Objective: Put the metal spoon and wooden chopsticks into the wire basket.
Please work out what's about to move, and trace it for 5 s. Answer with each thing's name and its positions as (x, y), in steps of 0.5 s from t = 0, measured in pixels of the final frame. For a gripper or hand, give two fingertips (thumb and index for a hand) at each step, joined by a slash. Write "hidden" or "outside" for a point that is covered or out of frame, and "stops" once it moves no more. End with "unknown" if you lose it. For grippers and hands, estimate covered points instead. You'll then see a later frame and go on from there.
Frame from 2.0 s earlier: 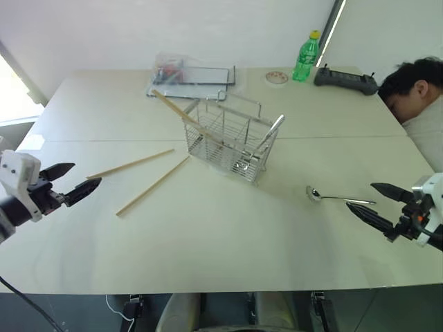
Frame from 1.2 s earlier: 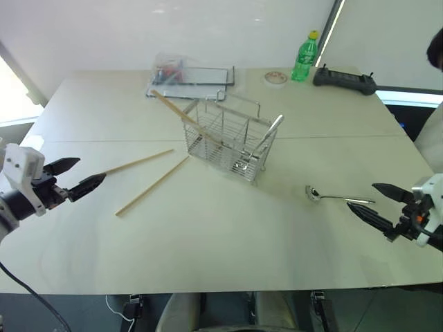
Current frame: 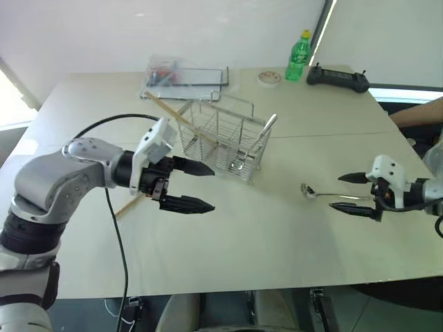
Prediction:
metal spoon: (335, 197) (335, 197) (335, 197) (330, 194) (331, 196) (330, 196) (329, 195) (325, 194) (324, 200) (313, 209) (294, 235)
left gripper: (215, 174)/(215, 208) (215, 181)/(213, 216) (215, 178)/(213, 215) (217, 174)/(214, 211) (217, 166)/(215, 202) (216, 162)/(214, 198) (213, 161)/(211, 197) (213, 160)/(210, 196) (213, 156)/(211, 193) (208, 143)/(210, 178) (197, 120)/(205, 152)
right gripper: (337, 178)/(328, 205) (330, 183)/(323, 207) (328, 182)/(320, 205) (325, 190)/(324, 195) (324, 197)/(323, 200) (322, 195)/(320, 202) (320, 187)/(315, 201) (316, 183)/(310, 200) (313, 193)/(311, 196) (305, 165)/(304, 169) (291, 122)/(290, 126)

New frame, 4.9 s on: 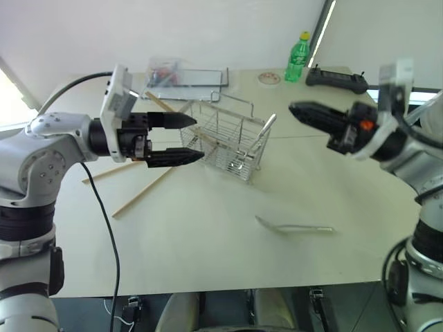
metal spoon: (292, 227) (299, 258) (297, 256) (296, 255) (296, 255) (296, 255) (296, 246) (306, 170) (282, 120) (249, 80) (233, 129)
left gripper: (197, 122)/(205, 154) (195, 115)/(204, 146) (197, 121)/(205, 152) (198, 176)/(195, 215) (204, 202)/(194, 244) (206, 201)/(196, 244) (208, 191)/(200, 233) (206, 135)/(208, 171) (203, 111)/(211, 145) (201, 98)/(212, 130) (201, 96)/(211, 129)
right gripper: (290, 104)/(289, 109) (298, 179)/(297, 182) (309, 195)/(308, 199) (309, 228)/(309, 243) (290, 229)/(292, 260) (282, 236)/(287, 260) (283, 240)/(284, 247) (293, 161)/(292, 166) (273, 110)/(270, 113) (245, 71)/(240, 73) (253, 72)/(230, 75)

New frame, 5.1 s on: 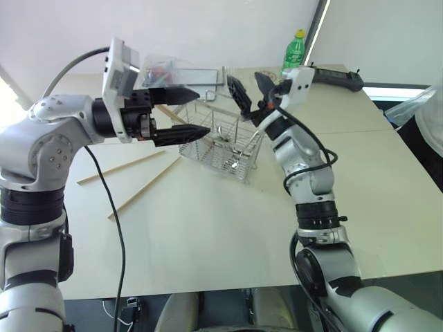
metal spoon: (230, 141) (233, 147) (233, 147) (239, 147) stops
wooden chopstick: (125, 167) (125, 167) (125, 167) (132, 162) (132, 162) (132, 162) (132, 162) (132, 162) (133, 146) (110, 80) (159, 3)
wooden chopstick: (145, 188) (145, 188) (145, 188) (154, 183) stops
left gripper: (201, 96)/(211, 129) (201, 97)/(210, 131) (154, 90)/(165, 122) (116, 136)/(125, 162) (135, 141)/(147, 163) (141, 142)/(157, 160) (150, 147)/(159, 160) (150, 149)/(157, 159) (147, 131)/(150, 137) (110, 59)/(112, 62) outside
right gripper: (255, 72)/(228, 75) (288, 54)/(258, 62) (305, 147)/(296, 185) (293, 165)/(281, 201) (297, 169)/(282, 203) (304, 171)/(285, 202) (310, 165)/(289, 194) (313, 163)/(291, 190) (313, 165)/(292, 192) (311, 168)/(290, 196) (305, 167)/(284, 195)

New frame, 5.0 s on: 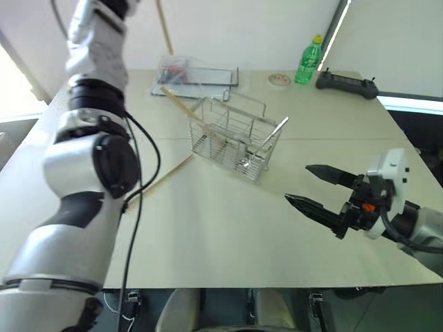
wooden chopstick: (159, 3) (206, 58) (205, 84) (205, 105) (205, 105) (205, 105) (205, 105) (205, 105) (205, 105) (208, 106) (210, 106)
wooden chopstick: (154, 183) (152, 185) (152, 185) (152, 185) (152, 185) (152, 185) (152, 185) (152, 185) (152, 183) (117, 112) (170, 34)
left gripper: outside (204, 0)/(208, 0) outside outside (143, 93)/(146, 128) (163, 159)/(169, 185) (170, 150)/(183, 169) (176, 158)/(187, 169) (180, 161)/(183, 164) (114, 76)/(116, 79) outside

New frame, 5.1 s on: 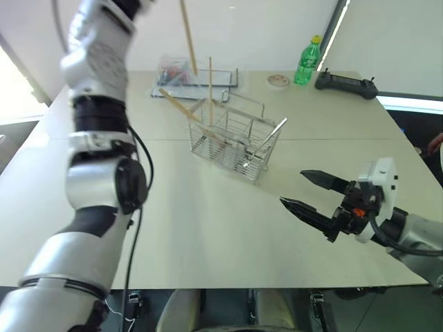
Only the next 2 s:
wooden chopstick: (186, 18) (203, 80) (204, 106) (202, 105) (201, 106)
left gripper: outside (192, 4)/(208, 3) (180, 8)/(212, 6) (144, 14)/(174, 21) (103, 71)/(118, 107)
right gripper: (300, 172)/(280, 198) (300, 172)/(279, 196) (299, 168)/(277, 193) (299, 161)/(278, 188) (302, 156)/(284, 185)
human hand: (435, 151)/(428, 154) (429, 146)/(423, 148) (424, 137)/(417, 141) (400, 120)/(388, 126) (360, 141)/(352, 140)

